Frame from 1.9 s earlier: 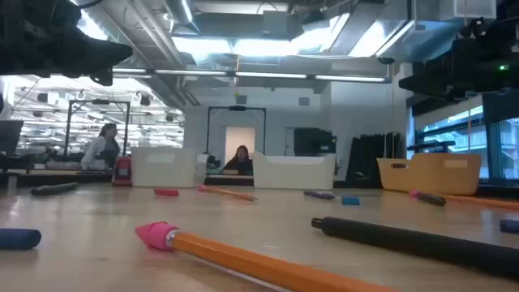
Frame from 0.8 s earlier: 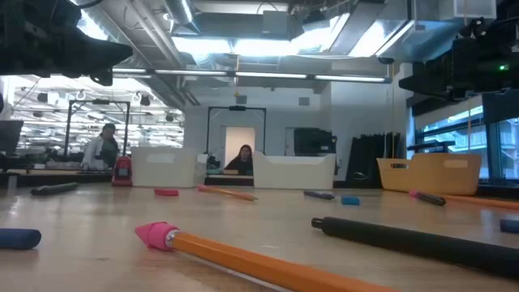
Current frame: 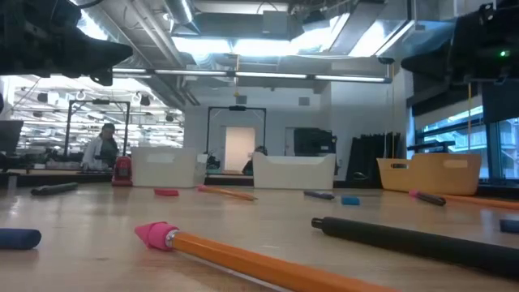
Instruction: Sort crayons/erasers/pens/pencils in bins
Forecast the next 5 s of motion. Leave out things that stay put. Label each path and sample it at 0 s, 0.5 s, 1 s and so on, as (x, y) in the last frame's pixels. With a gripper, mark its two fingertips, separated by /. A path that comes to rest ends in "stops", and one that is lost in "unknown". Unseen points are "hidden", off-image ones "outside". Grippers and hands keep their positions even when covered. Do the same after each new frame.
robot's left gripper: (130, 51)/(130, 51) (130, 51)/(130, 51) (132, 6)/(132, 6) outside (188, 16)/(188, 16) (196, 29)/(196, 29) (196, 29)/(196, 29) (197, 28)/(197, 28) (203, 15)/(203, 15) outside (229, 4)/(229, 4)
robot's right gripper: (402, 60)/(402, 62) (413, 23)/(413, 24) (408, 9)/(408, 9) (405, 13)/(405, 13) (414, 23)/(415, 23) (426, 51)/(428, 52) (417, 72)/(422, 75) (404, 84)/(416, 88) (396, 119)/(405, 120) (395, 125)/(405, 126) (414, 160)/(425, 160)

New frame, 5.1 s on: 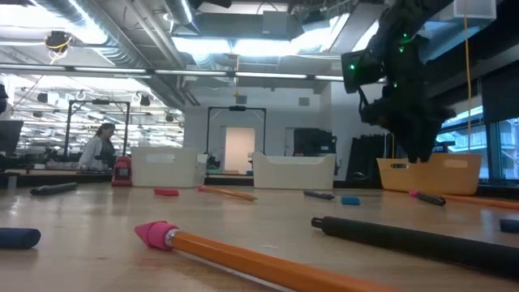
orange pencil with pink eraser cap: (469, 200) (469, 200) (469, 200) (469, 200) (469, 200) (470, 199) (469, 190) (455, 164) (425, 124) (407, 111) (406, 137)
robot's left gripper: (229, 4)/(229, 4) (229, 4)/(229, 4) (229, 4)/(229, 4) (229, 4)/(229, 4) (229, 4)/(229, 4) (229, 4)/(229, 4) (229, 4)/(229, 4) (229, 4)/(229, 4) (229, 4)/(229, 4) (234, 7)/(234, 7) outside
robot's right gripper: (411, 165)/(422, 164) (403, 174)/(414, 173) (407, 186)/(420, 186) (413, 195)/(425, 195) (412, 197)/(421, 197) (414, 197)/(417, 197) (408, 190)/(411, 189) (397, 160)/(400, 160) (365, 111)/(368, 111) (382, 105)/(385, 104) (390, 130)/(394, 130)

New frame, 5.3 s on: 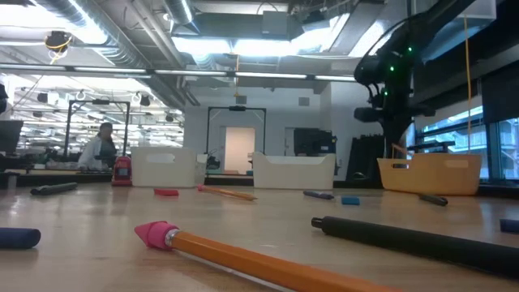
orange pencil with pink eraser cap: (405, 152) (408, 157) (410, 162) (413, 166) (415, 170) stops
robot's left gripper: outside outside outside outside outside outside (201, 1)/(201, 1) outside (191, 11)/(191, 4) stops
robot's right gripper: (390, 145)/(393, 145) (393, 150)/(396, 150) (390, 151)/(400, 150) (378, 109)/(388, 110) (354, 45)/(359, 52) (355, 15)/(354, 27) (359, 10)/(366, 28) (372, 29)/(381, 45) (368, 32)/(377, 48) (339, 11)/(339, 27) (333, 4)/(330, 19)

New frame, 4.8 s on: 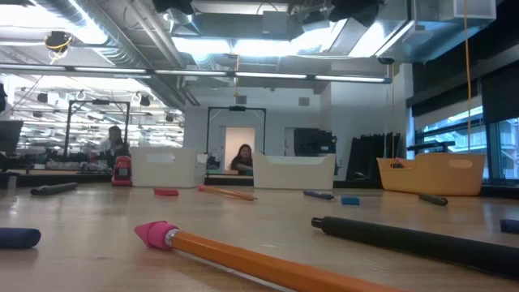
red eraser: (166, 192) (166, 192) (166, 192) (166, 192) (166, 192) (166, 192) (165, 192) (165, 192) (168, 183) (175, 167) (192, 131)
robot's left gripper: (190, 12)/(188, 2) (190, 11)/(189, 1) (187, 49)/(182, 33) (181, 102)/(169, 94) (175, 167)/(157, 168) (180, 177)/(159, 182) (182, 186)/(161, 190) (171, 201)/(156, 203) (167, 200)/(161, 201) (183, 170)/(179, 170) (210, 113)/(209, 112)
robot's right gripper: (333, 4)/(330, 19) (333, 4)/(330, 19) (333, 4)/(330, 19) (332, 3)/(330, 19) (332, 3)/(329, 19) outside/(324, 13) outside/(323, 12) outside/(322, 10) outside/(322, 10) (322, 0)/(320, 14) (315, 13)/(316, 22)

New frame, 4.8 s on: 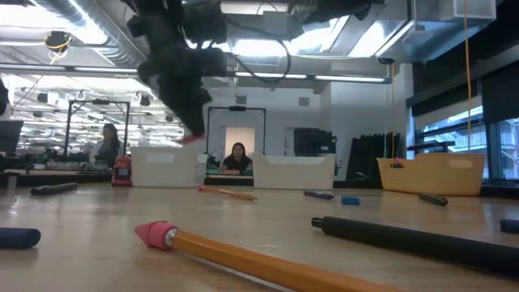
red eraser: (192, 139) (191, 119) (183, 123) hidden hidden hidden hidden hidden hidden hidden hidden
robot's left gripper: (201, 134)/(199, 133) (206, 104)/(207, 103) (186, 122)/(189, 122) (186, 147)/(189, 147) (186, 167)/(189, 167) (187, 167)/(191, 167) (190, 167)/(193, 167) (186, 167)/(195, 167) (189, 128)/(196, 126) (186, 69)/(190, 62) (171, 64)/(178, 59)
robot's right gripper: (318, 10)/(318, 21) (314, 11)/(315, 20) outside outside (273, 19)/(273, 28) (269, 24)/(270, 32) (267, 22)/(268, 30) (267, 22)/(268, 30) (267, 23)/(268, 30) (257, 13)/(259, 22) outside/(246, 5)

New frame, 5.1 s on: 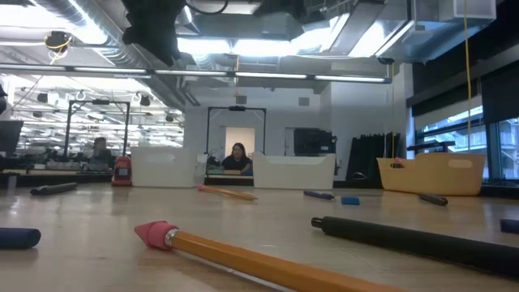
dark blue pen: (319, 195) (319, 195) (319, 195) (319, 195) (319, 195) (319, 195) (320, 195) (322, 195) (325, 195) (317, 193) (295, 147)
robot's left gripper: (172, 64)/(178, 58) (178, 59)/(184, 53) (186, 28)/(183, 14) (184, 24)/(181, 10) stops
robot's right gripper: (251, 6)/(256, 19) (294, 83)/(302, 89) (302, 126)/(311, 129) (310, 170)/(318, 170) (307, 178)/(316, 178) (306, 181)/(315, 180) (307, 189)/(316, 188) (313, 201)/(322, 200) (317, 202)/(318, 202) (304, 190)/(305, 189) (278, 129)/(280, 129)

